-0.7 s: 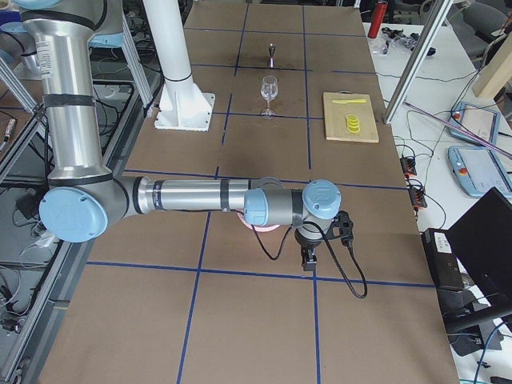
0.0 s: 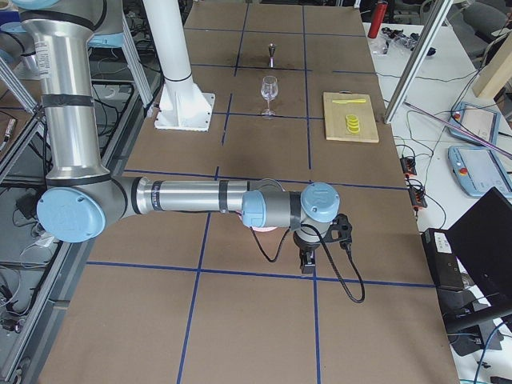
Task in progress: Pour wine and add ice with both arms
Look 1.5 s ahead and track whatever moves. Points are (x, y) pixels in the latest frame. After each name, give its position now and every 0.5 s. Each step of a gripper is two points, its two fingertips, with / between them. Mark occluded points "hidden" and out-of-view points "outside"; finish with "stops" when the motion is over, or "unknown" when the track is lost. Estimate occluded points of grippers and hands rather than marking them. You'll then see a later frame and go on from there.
robot's right gripper: (300, 238)/(303, 266) (297, 241)/(300, 269) (295, 247)/(296, 275) (292, 250)/(293, 279)

